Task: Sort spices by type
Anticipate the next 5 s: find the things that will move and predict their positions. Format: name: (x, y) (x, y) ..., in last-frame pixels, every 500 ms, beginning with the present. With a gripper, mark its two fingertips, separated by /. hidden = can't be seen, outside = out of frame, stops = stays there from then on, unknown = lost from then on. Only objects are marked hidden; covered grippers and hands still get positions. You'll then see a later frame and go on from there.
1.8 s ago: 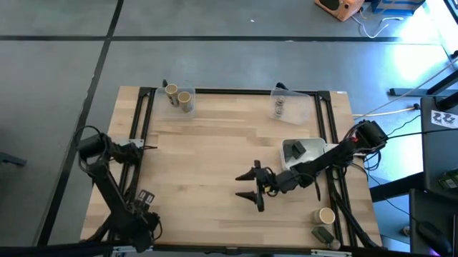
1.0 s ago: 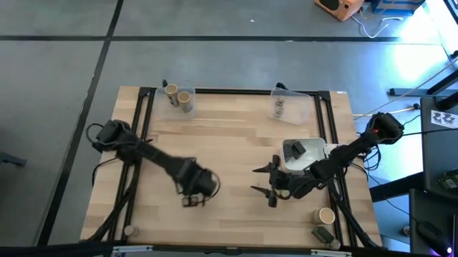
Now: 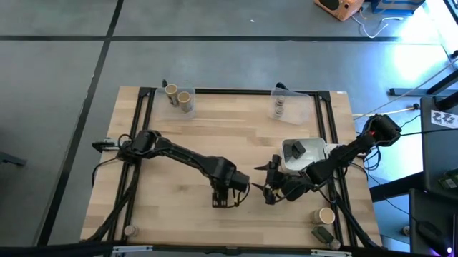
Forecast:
black spice box: hidden (222, 189) (222, 189) (224, 188) (226, 187) (253, 167) (288, 155) (294, 163) stops
robot's left gripper: (221, 182)/(221, 194) (210, 183)/(210, 198) (199, 188)/(200, 199) (204, 192)/(205, 202) (206, 190)/(207, 200) (206, 190)/(208, 199) (206, 189)/(208, 199) (207, 186)/(210, 195) stops
robot's right gripper: (252, 184)/(255, 169) (245, 193)/(246, 178) (227, 193)/(228, 179) (218, 196)/(219, 183) (222, 191)/(223, 185) (249, 168)/(252, 162) (283, 158)/(288, 153) (296, 157)/(301, 153) (293, 159)/(299, 156) (295, 163)/(307, 156) (292, 177)/(303, 165)

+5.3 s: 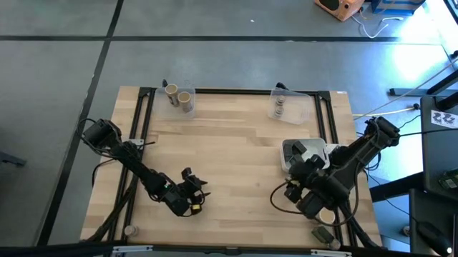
robot's left gripper: (208, 184)/(211, 193) (211, 187)/(213, 196) (211, 187)/(214, 196) (212, 187)/(214, 196) (212, 187)/(214, 196) (212, 187)/(214, 196) (212, 187)/(214, 196) (213, 187)/(214, 196) (215, 182)/(216, 192) (216, 177)/(218, 186) (219, 169)/(221, 180)
robot's right gripper: (287, 179)/(297, 166) (291, 215)/(299, 198) (311, 218)/(325, 204) (319, 219)/(333, 206) (318, 221)/(332, 208) (319, 224)/(332, 211) (306, 216)/(316, 205) (271, 197)/(277, 184) (261, 168)/(266, 156) (258, 152)/(263, 141) (255, 153)/(260, 138)

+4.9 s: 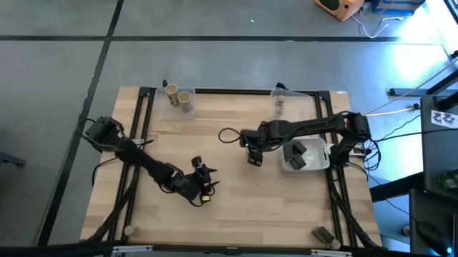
tan cylindrical spice canister: hidden hidden (255, 146) (255, 146) (255, 146) (256, 146) (256, 147) (249, 145) (214, 128) (188, 113) hidden
robot's left gripper: (218, 172)/(220, 181) (232, 153)/(236, 167) (250, 138)/(252, 153) (259, 138)/(261, 152) (260, 139)/(262, 154) (259, 136)/(261, 151) (258, 140)/(260, 154) (253, 141)/(255, 153) (215, 117)/(221, 129) (172, 98)/(183, 105) (166, 93)/(177, 96)
robot's right gripper: (253, 153)/(259, 139) (269, 145)/(275, 127) (280, 141)/(290, 126) (280, 140)/(290, 125) (279, 141)/(289, 125) (279, 141)/(289, 126) (278, 141)/(288, 126) (277, 141)/(288, 126) (277, 140)/(287, 125) stops

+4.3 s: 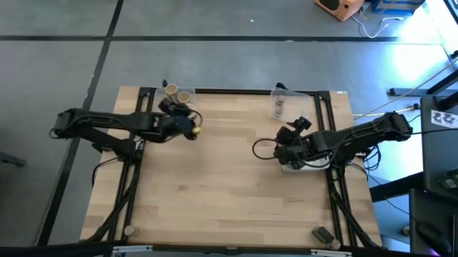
tan cylindrical spice canister: (188, 113) hidden hidden hidden hidden hidden hidden hidden (167, 106) stops
robot's left gripper: (187, 105)/(196, 114) (166, 94)/(177, 98) (163, 98)/(175, 101) (162, 99)/(174, 102) (161, 98)/(175, 102) (191, 108)/(199, 119) (211, 125)/(211, 141) (219, 170)/(216, 188) (182, 208)/(179, 227) (138, 215)/(138, 234) (131, 217)/(130, 236)
robot's right gripper: (276, 138)/(287, 123) (275, 137)/(287, 122) (275, 137)/(287, 122) (275, 137)/(287, 122) (275, 137)/(287, 122) (275, 137)/(287, 122) (270, 145)/(281, 130) (257, 166)/(266, 148) (244, 183)/(251, 164) (235, 196)/(241, 178) (235, 201)/(240, 182)

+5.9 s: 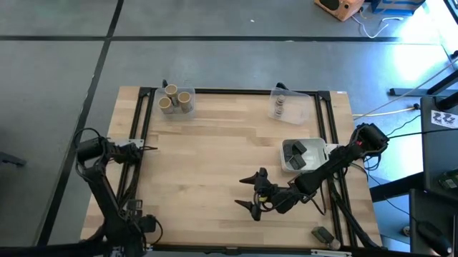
robot's left gripper: (136, 220)/(135, 230) (140, 218)/(138, 233) (147, 218)/(145, 226) (176, 196)/(174, 203) (211, 165)/(210, 172) (232, 152)/(230, 158) (238, 149)/(235, 159) (222, 141)/(220, 152) (210, 143)/(210, 154) stops
robot's right gripper: (235, 201)/(240, 182) (235, 201)/(240, 182) (235, 201)/(240, 182) (236, 196)/(241, 177) (257, 167)/(266, 150) (265, 157)/(276, 142) (269, 155)/(280, 140) (259, 162)/(268, 145) (239, 161)/(245, 145) (233, 163)/(238, 147) (233, 158)/(236, 150)

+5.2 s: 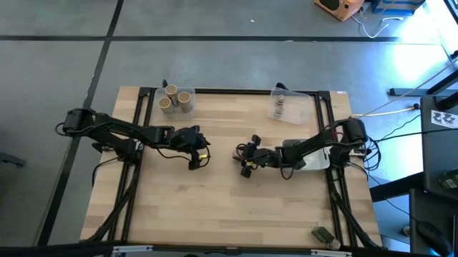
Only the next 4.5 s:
small silver-lidded spice jar: (238, 156) (263, 128) hidden hidden hidden hidden (293, 116) stops
robot's right gripper: (233, 157)/(236, 149) (256, 130)/(261, 123) (285, 111)/(292, 107) (289, 107)/(297, 105) (290, 109)/(299, 107) (276, 109)/(284, 103) (269, 153)/(272, 142) (276, 179)/(278, 167) (290, 207)/(296, 196) (314, 237)/(323, 229)

